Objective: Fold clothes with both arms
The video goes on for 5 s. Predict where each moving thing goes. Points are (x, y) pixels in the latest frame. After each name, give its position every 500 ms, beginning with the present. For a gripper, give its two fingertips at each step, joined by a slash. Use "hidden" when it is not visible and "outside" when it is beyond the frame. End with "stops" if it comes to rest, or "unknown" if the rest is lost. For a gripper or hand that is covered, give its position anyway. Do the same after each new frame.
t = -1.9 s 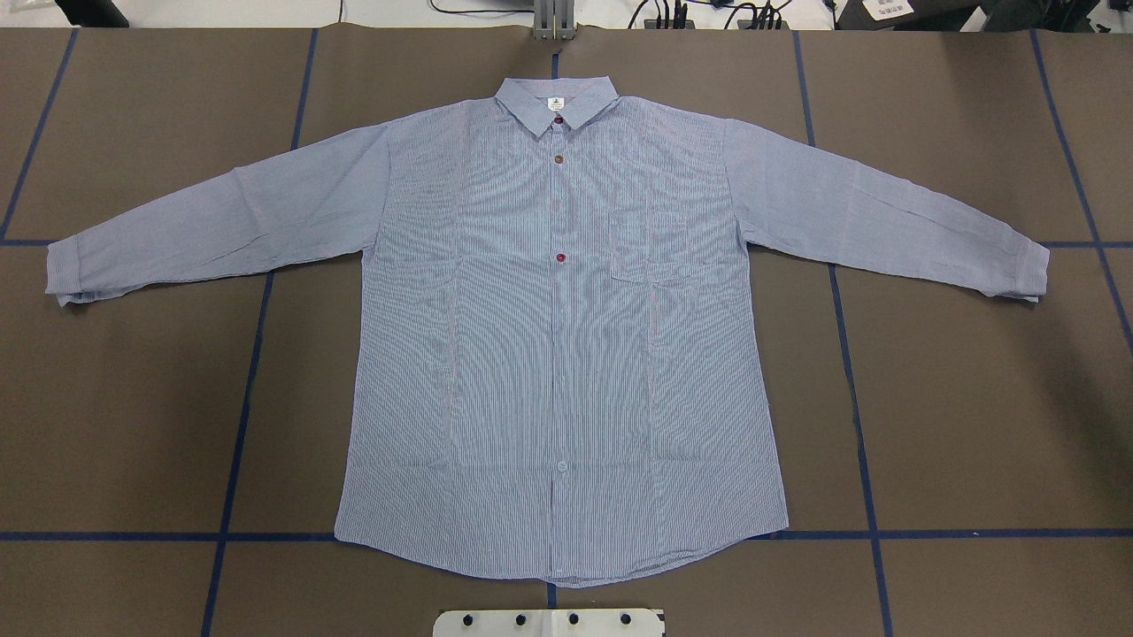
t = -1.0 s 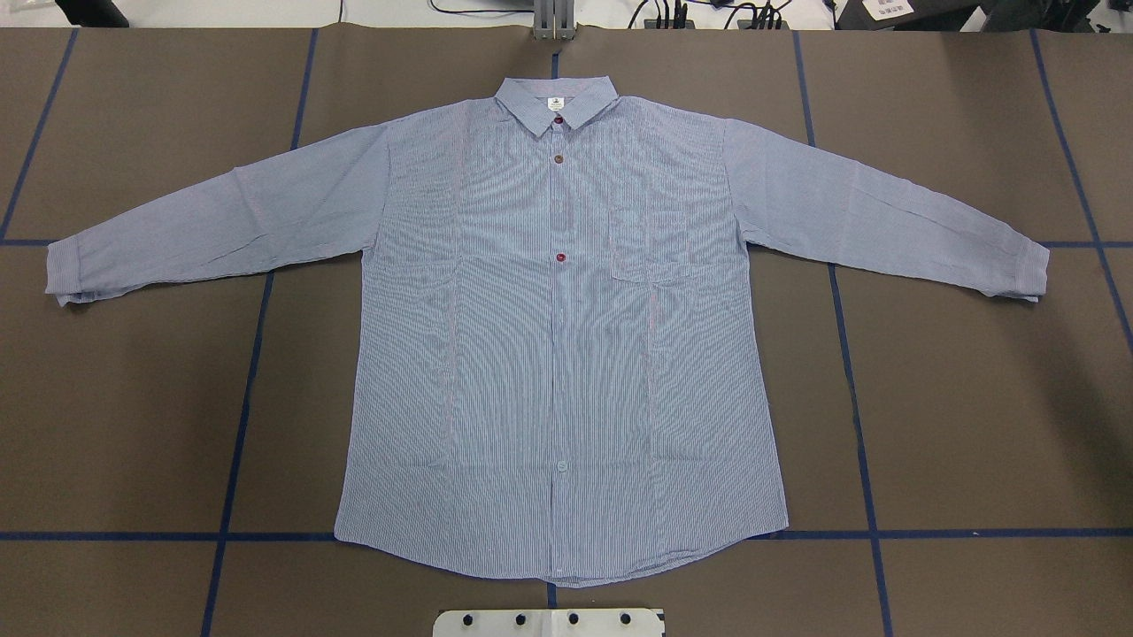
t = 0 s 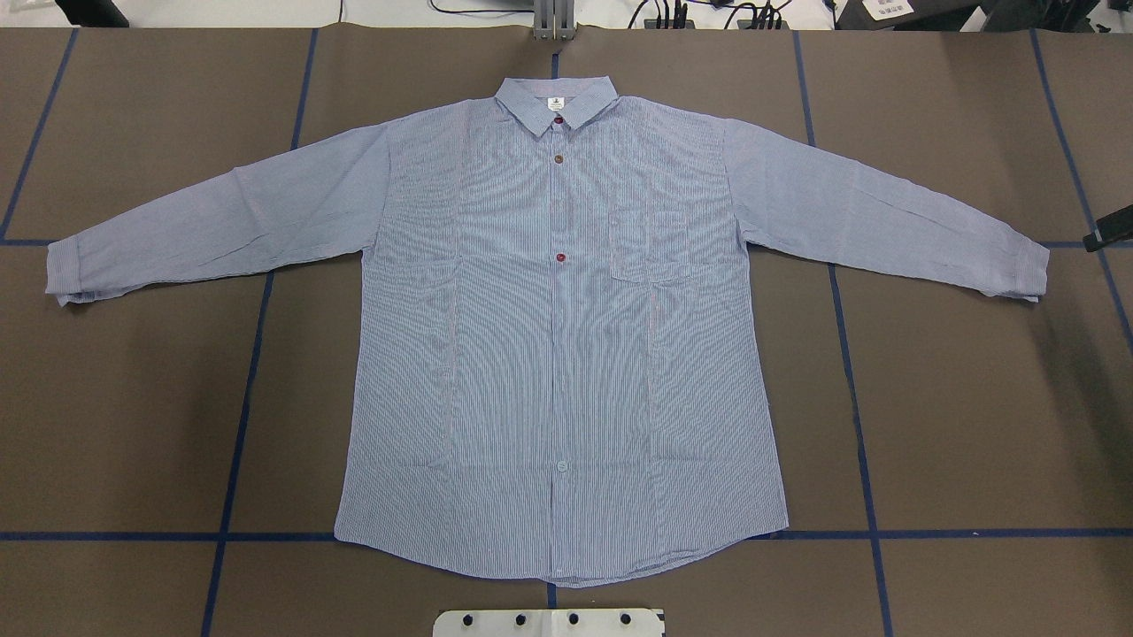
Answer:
light blue striped shirt: (556, 318) (556, 318) (556, 318) (556, 318) (556, 318) (554, 318) (549, 318) (535, 320) (526, 323) (518, 325) (513, 327)
robot's right gripper: (1065, 246)/(1124, 254) (1013, 259)/(1064, 285) (1003, 270)/(1050, 295) (1007, 276)/(1052, 300) (1015, 283)/(1035, 294) (1014, 276)/(1015, 277) (939, 198)/(940, 199) (768, 158)/(769, 159) (610, 141)/(611, 142) (529, 139)/(530, 140) (507, 146)/(508, 147)

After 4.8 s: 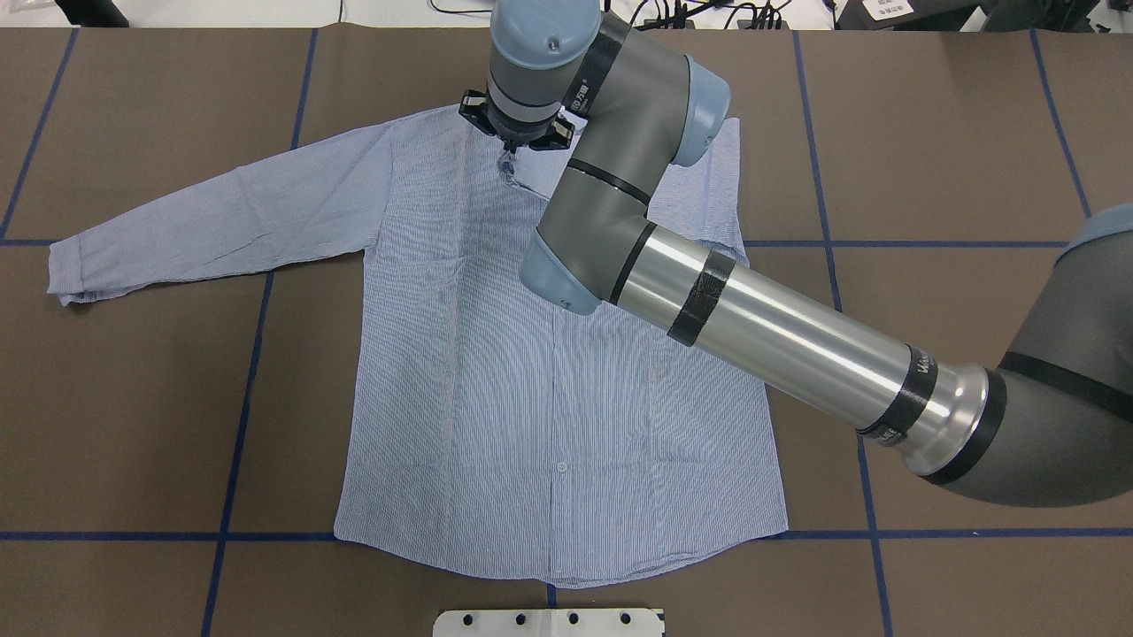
light blue striped shirt: (513, 327) (513, 327) (513, 327) (513, 327) (513, 327) (513, 327) (513, 327) (513, 327) (515, 327) (525, 329) (538, 330)
robot's left gripper: outside outside outside outside/(37, 190) (16, 209)/(71, 217) (6, 245)/(54, 239) (27, 270)/(71, 259) (49, 287)/(86, 277) (68, 285)/(77, 283) (137, 250)/(138, 249) (282, 120)/(282, 119)
robot's right gripper: (510, 145)/(512, 145) (487, 139)/(515, 149) (420, 96)/(485, 136) (475, 104)/(540, 148) (538, 95)/(602, 141) (541, 91)/(605, 137) (541, 89)/(605, 135) (542, 90)/(606, 135) (540, 90)/(605, 136) (554, 92)/(618, 137) (649, 86)/(713, 124)

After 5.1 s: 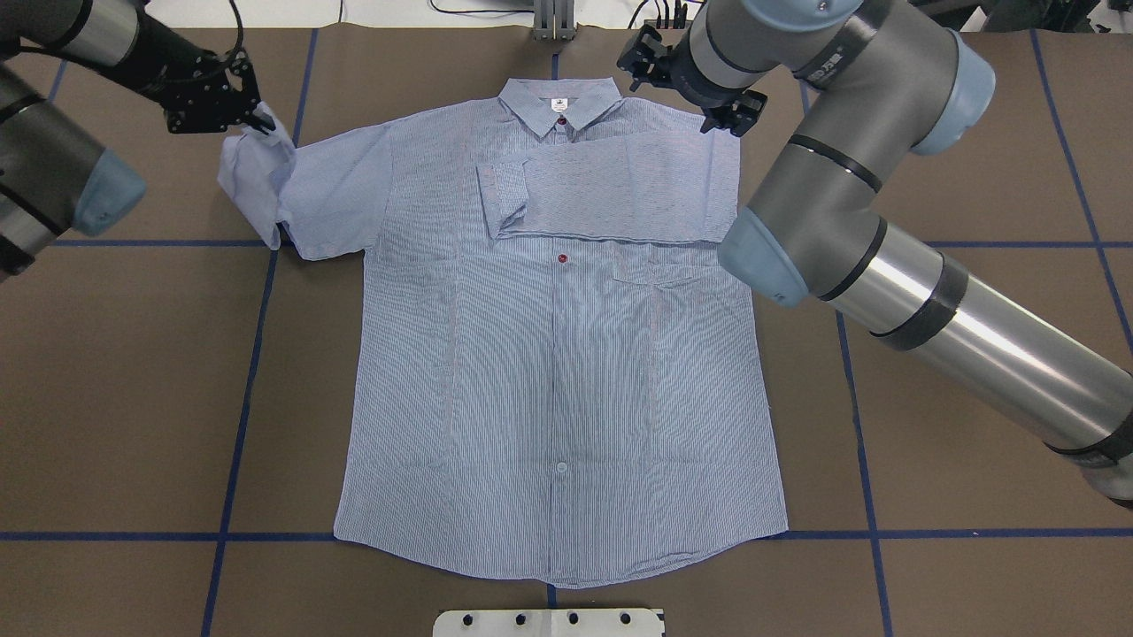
robot's left gripper: (314, 99)/(315, 98) (488, 91)/(489, 90) (589, 115)/(590, 114) (611, 138)/(613, 135) (603, 159)/(642, 111) (583, 164)/(635, 97) (532, 179)/(583, 114) (510, 178)/(560, 114) (417, 172)/(467, 123) (296, 170)/(347, 132) (279, 172)/(330, 134)
robot's right gripper: (677, 86)/(741, 122) (795, 95)/(859, 125) (859, 102)/(924, 129) (876, 104)/(941, 131) (875, 102)/(940, 130) (806, 149)/(867, 185) (736, 234)/(796, 273) (706, 246)/(765, 284) (634, 179)/(689, 215) (601, 153)/(652, 188) (603, 159)/(651, 188)

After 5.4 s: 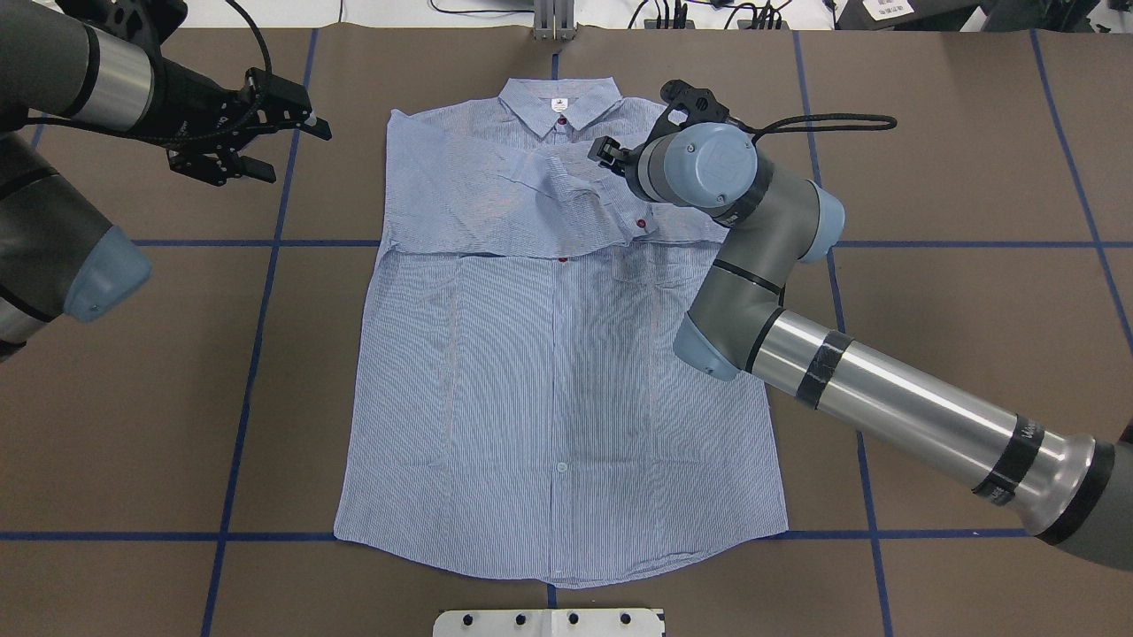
robot's left gripper: (276, 174)/(327, 135) (275, 174)/(326, 135) (275, 174)/(326, 135) (271, 170)/(322, 131) (270, 169)/(321, 130) (270, 167)/(320, 127) (272, 165)/(323, 124) (272, 164)/(323, 123) (272, 162)/(323, 121) (248, 140)/(299, 96) (243, 148)/(293, 105)
robot's right gripper: (604, 164)/(650, 186) (607, 168)/(650, 184) (614, 172)/(645, 183) (632, 180)/(632, 180) (646, 159)/(646, 159) (689, 159)/(689, 159) (704, 172)/(704, 172) (709, 181)/(744, 194) (750, 228)/(802, 258) (806, 293)/(853, 335) (808, 372)/(855, 419)

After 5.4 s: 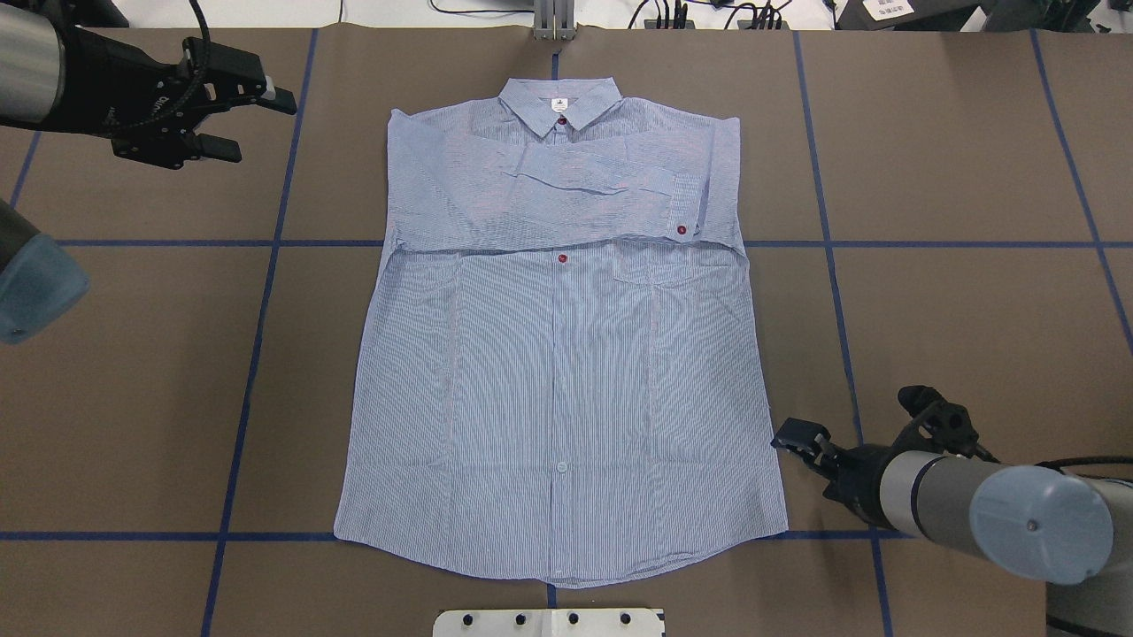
robot's left gripper: (242, 151)/(293, 107) (239, 153)/(290, 110) (237, 155)/(288, 112) (237, 156)/(288, 112) (237, 156)/(287, 113) (236, 155)/(287, 111) (238, 155)/(288, 111) (268, 206)/(320, 170) (278, 375)/(333, 341) (308, 464)/(361, 434) (313, 488)/(362, 461)
robot's right gripper: (776, 440)/(825, 486) (752, 500)/(801, 545) (748, 508)/(790, 545) (755, 510)/(790, 540) (765, 515)/(784, 532) (769, 516)/(783, 528) (775, 521)/(776, 522) (768, 517)/(769, 518) (762, 515)/(763, 516) stops

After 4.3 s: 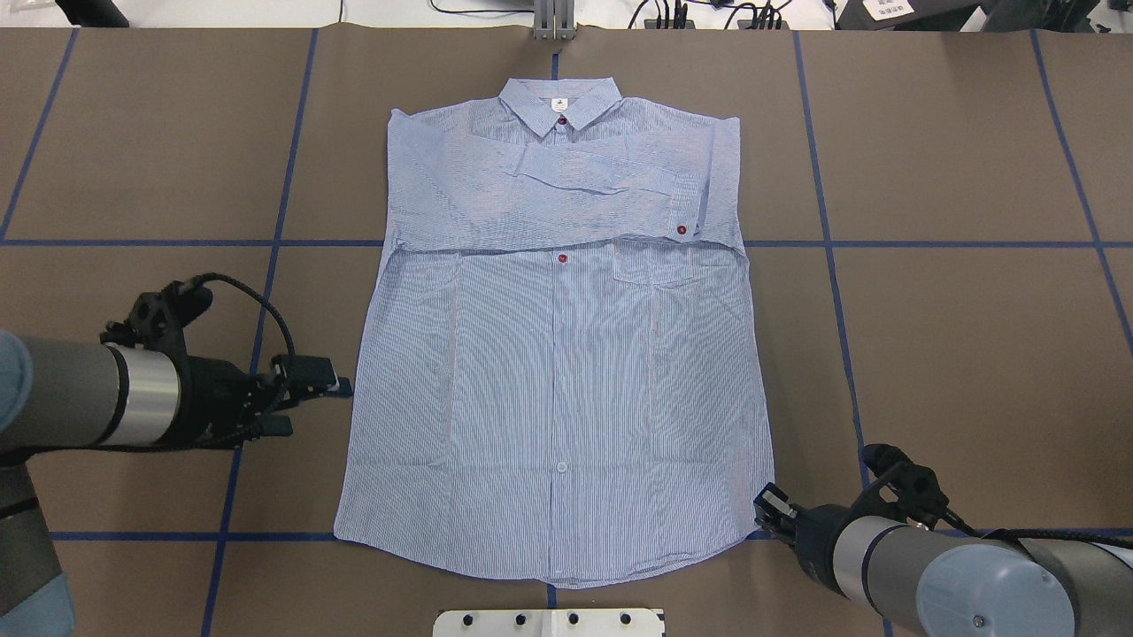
light blue striped shirt: (561, 341) (561, 341) (561, 341) (561, 341) (561, 341) (561, 341) (561, 342) (557, 348) (552, 355) (553, 333) (556, 269)
robot's left gripper: (300, 440)/(355, 407) (308, 478)/(360, 449) (322, 508)/(367, 482) (326, 529)/(369, 504) (324, 538)/(367, 513) (331, 538)/(365, 519) (351, 529)/(352, 528) (340, 539)/(341, 538) (342, 552)/(343, 551) (335, 482)/(336, 482) (302, 372)/(303, 371)
robot's right gripper: (761, 517)/(762, 518) (760, 511)/(761, 512) (760, 510)/(761, 511) (760, 509)/(761, 510) (760, 510)/(761, 511) (761, 509)/(762, 510) (761, 508)/(762, 509) (763, 502)/(765, 503) (773, 497)/(774, 498) (783, 426)/(784, 427) (820, 356)/(821, 357)

